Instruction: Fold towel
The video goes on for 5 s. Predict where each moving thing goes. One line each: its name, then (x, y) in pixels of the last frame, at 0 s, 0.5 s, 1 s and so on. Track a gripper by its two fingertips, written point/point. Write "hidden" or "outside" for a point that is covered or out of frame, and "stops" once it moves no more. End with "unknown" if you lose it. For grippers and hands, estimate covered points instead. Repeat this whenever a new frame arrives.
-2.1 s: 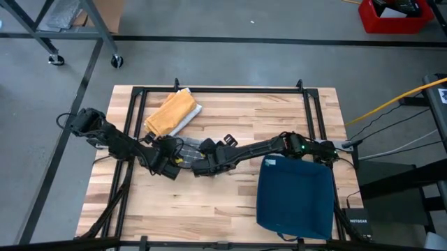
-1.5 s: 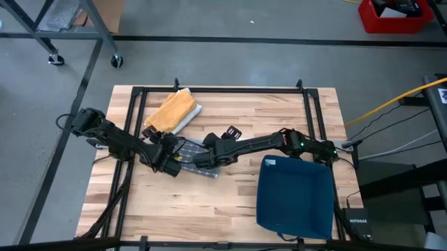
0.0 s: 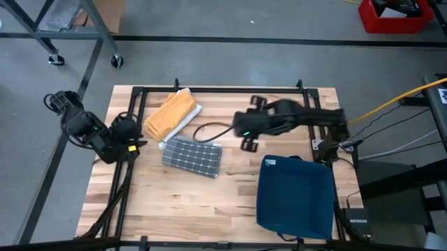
gray checked towel: (191, 156) (191, 156) (191, 156) (191, 156) (191, 156) (192, 157) (192, 157) (192, 163) (193, 168) stops
robot's left gripper: (144, 137)/(147, 143) (146, 135)/(150, 141) (152, 145)/(156, 150) (160, 157)/(164, 161) (163, 161)/(169, 165) (162, 170)/(168, 173) (165, 172)/(171, 175) (167, 166)/(173, 168) (169, 161)/(175, 164) stops
robot's right gripper: (241, 128)/(242, 121) (276, 112)/(280, 105) (252, 139)/(256, 134) (224, 146)/(228, 143) (214, 145)/(219, 143) (215, 143)/(220, 141) (215, 148)/(220, 146) (214, 164)/(219, 162) (210, 184)/(214, 181) (205, 177)/(210, 174) (207, 162)/(211, 160)

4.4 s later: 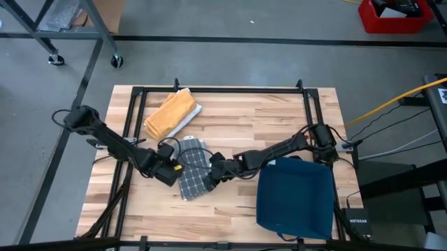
gray checked towel: (194, 168) (195, 168) (195, 168) (195, 167) (196, 167) (193, 162) (189, 154) (184, 144) (179, 131) (174, 118) (172, 113)
robot's left gripper: (170, 159)/(176, 162) (170, 162)/(175, 164) (171, 162)/(177, 164) (174, 163)/(180, 164) (178, 164)/(184, 164) (181, 160)/(181, 160) (177, 152)/(177, 152) (175, 135)/(175, 135) (167, 122)/(167, 122) (158, 112)/(158, 112) (161, 102)/(161, 102)
robot's right gripper: (206, 180)/(210, 177) (207, 164)/(211, 161) (207, 161)/(211, 159) (205, 167)/(209, 166) (203, 169)/(207, 168) (203, 165)/(205, 164) (193, 159)/(193, 159) (185, 141)/(185, 141) (179, 122)/(179, 122) (172, 114)/(172, 115) (175, 114)/(176, 114)

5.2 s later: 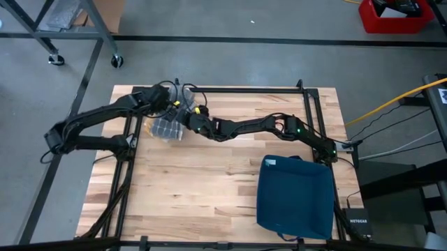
gray checked towel: (172, 112) (175, 112) (173, 109) (172, 109) (172, 109) (172, 109) (173, 109) (173, 109) (173, 110) (181, 120) (190, 133)
orange towel: (170, 114) (170, 114) (169, 114) (168, 114) (168, 114) (168, 114) (168, 114) (168, 114) (168, 114) (175, 126) (184, 140)
white towel: (176, 116) (176, 116) (176, 115) (176, 115) (176, 115) (176, 115) (176, 115) (176, 115) (176, 116) (182, 126) (189, 139)
robot's left gripper: (164, 102)/(164, 102) (170, 103)/(170, 103) (166, 97)/(167, 98) (162, 95)/(165, 97) (157, 98)/(161, 100) (157, 99)/(161, 101) (157, 95)/(160, 96) (157, 96)/(160, 97) (156, 103)/(156, 103) (158, 121)/(158, 121) (172, 141)/(172, 141)
robot's right gripper: (177, 115)/(178, 115) (181, 112)/(182, 112) (179, 112)/(183, 115) (176, 114)/(181, 116) (175, 124)/(181, 125) (170, 129)/(176, 126) (172, 128)/(178, 124) (171, 136)/(176, 131) (183, 120)/(189, 113) (201, 113)/(207, 105) (216, 116)/(222, 110)

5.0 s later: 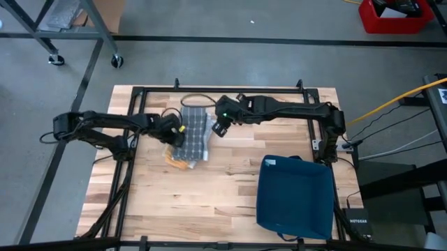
gray checked towel: (191, 134) (200, 149) (202, 147) (202, 146) (202, 146) (201, 147) (201, 148) (201, 147) (202, 147) (205, 149) (212, 154)
orange towel: (184, 141) (194, 156) (195, 154) (195, 153) (195, 153) (195, 153) (194, 153) (195, 153) (197, 153) (200, 156) (206, 161)
white towel: (189, 140) (197, 154) (198, 152) (198, 152) (198, 152) (197, 152) (195, 152) (195, 151) (195, 151) (197, 153) (202, 157)
robot's left gripper: (173, 143)/(173, 143) (181, 161)/(181, 161) (177, 149)/(177, 149) (173, 146)/(176, 149) (178, 144)/(184, 145) (182, 145)/(188, 147) (187, 147)/(193, 148) (188, 151)/(192, 152) (191, 151)/(191, 152) (193, 152)/(194, 152) (199, 158)/(199, 158)
robot's right gripper: (217, 117)/(222, 111) (228, 137)/(233, 132) (225, 150)/(229, 145) (221, 151)/(227, 149) (214, 156)/(220, 155) (212, 157)/(219, 156) (207, 158)/(213, 158) (205, 155)/(209, 155) (204, 152)/(205, 152) (205, 150)/(206, 150) (212, 156)/(212, 156)

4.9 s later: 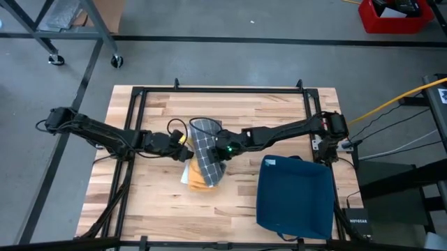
gray checked towel: (208, 151) (224, 160) (240, 169) (260, 177) (282, 184) (294, 192) (288, 195) (284, 192) (286, 197) (283, 197) (275, 188)
orange towel: (202, 159) (217, 167) (232, 176) (251, 183) (273, 190) (285, 198) (280, 201) (274, 195) (273, 199) (270, 197) (261, 183)
white towel: (198, 155) (212, 162) (226, 169) (243, 176) (263, 182) (275, 190) (271, 194) (266, 190) (265, 192) (261, 189) (255, 173)
blue fabric basket: (295, 197) (295, 197) (295, 197) (295, 197) (295, 197) (295, 197) (293, 198) (288, 199) (286, 202) (283, 203) (274, 192)
robot's left gripper: (197, 157)/(198, 157) (209, 165)/(210, 165) (227, 173)/(228, 173) (250, 180)/(251, 181) (274, 183)/(275, 184) (284, 196)/(284, 197) (276, 198)/(277, 199) (273, 192)/(274, 193) (271, 192)/(274, 196) (270, 190)/(273, 194) (261, 172)/(263, 176)
robot's right gripper: (211, 156)/(211, 156) (220, 163)/(221, 163) (238, 169)/(239, 169) (259, 178)/(260, 178) (280, 185)/(280, 185) (298, 194)/(298, 194) (289, 201)/(289, 201) (286, 199)/(287, 199) (284, 205)/(288, 204) (282, 210)/(288, 208) (280, 208)/(286, 206)

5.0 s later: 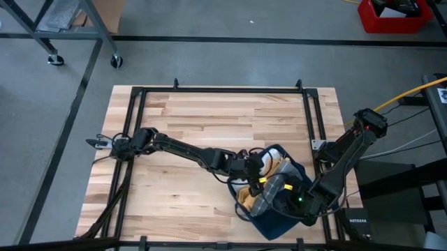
gray checked towel: (275, 188) (273, 186) (270, 181) (269, 176) (269, 169) (267, 166) stops
orange towel: (261, 183) (259, 180) (255, 175) (255, 169) (255, 160) (254, 156) stops
white towel: (255, 173) (254, 171) (253, 167) (253, 161) (253, 152) (253, 149) stops
blue fabric basket: (274, 192) (273, 190) (272, 186) (271, 179) (271, 171) (270, 168) stops
robot's left gripper: (261, 172)/(263, 176) (262, 160)/(264, 165) (244, 150)/(245, 154) (242, 149)/(243, 153) (243, 154)/(245, 158) (244, 151)/(245, 155) (242, 142)/(243, 147) (216, 117)/(217, 123) (160, 94)/(161, 99) (136, 104)/(137, 108) (155, 125)/(156, 129)
robot's right gripper: (280, 208)/(286, 206) (268, 194)/(274, 193) (259, 180)/(265, 180) (259, 174)/(265, 174) (260, 161)/(266, 162) (267, 159)/(273, 158) (264, 156)/(270, 154) (273, 135)/(279, 128) (301, 130)/(301, 119) (317, 112)/(317, 103) (298, 128)/(300, 122)

